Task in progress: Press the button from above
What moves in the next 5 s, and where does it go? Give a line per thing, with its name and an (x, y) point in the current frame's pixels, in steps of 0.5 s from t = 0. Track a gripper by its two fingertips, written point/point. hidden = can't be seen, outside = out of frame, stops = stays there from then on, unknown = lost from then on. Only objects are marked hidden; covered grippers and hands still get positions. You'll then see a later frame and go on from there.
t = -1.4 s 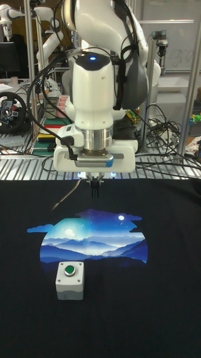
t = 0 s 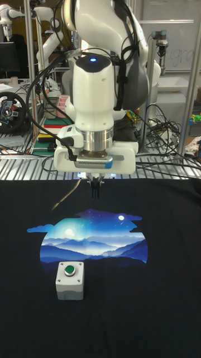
robot gripper: (93, 198)/(98, 198) (93, 198)/(98, 198) (93, 199)/(98, 199) (93, 201)/(98, 201) (94, 205)/(99, 205) (94, 208)/(99, 208) (94, 210)/(99, 211) (88, 210)/(104, 211) (82, 210)/(110, 212) (79, 211)/(114, 213) (80, 216)/(116, 217)

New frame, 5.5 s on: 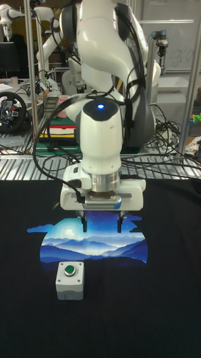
robot gripper: (85, 232)/(119, 232) (82, 234)/(117, 234) (80, 235)/(114, 235) (80, 235)/(114, 235) (79, 234)/(114, 235) (79, 235)/(114, 235) (79, 238)/(114, 237) (79, 240)/(114, 239) (78, 245)/(114, 244) (76, 255)/(112, 253) (74, 264)/(110, 262)

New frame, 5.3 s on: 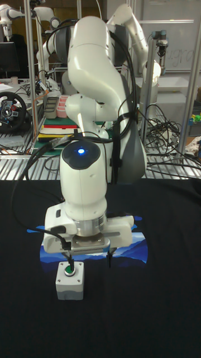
robot gripper: (72, 270)/(109, 267) (71, 269)/(107, 266) (69, 268)/(104, 265) (68, 268)/(103, 265) (68, 270)/(103, 267) (68, 270)/(104, 267) (69, 271)/(104, 268) (69, 271)/(105, 268) (69, 271)/(105, 268) (69, 272)/(105, 269) (68, 273)/(104, 271)

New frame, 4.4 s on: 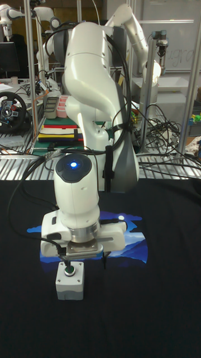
robot gripper: (69, 271)/(105, 269) (68, 273)/(104, 270) (68, 274)/(104, 272) (68, 275)/(104, 272) (68, 274)/(104, 271) (70, 268)/(106, 265) (69, 261)/(106, 258) (68, 254)/(106, 251) (68, 248)/(106, 245) (66, 244)/(104, 241) (65, 241)/(104, 238)

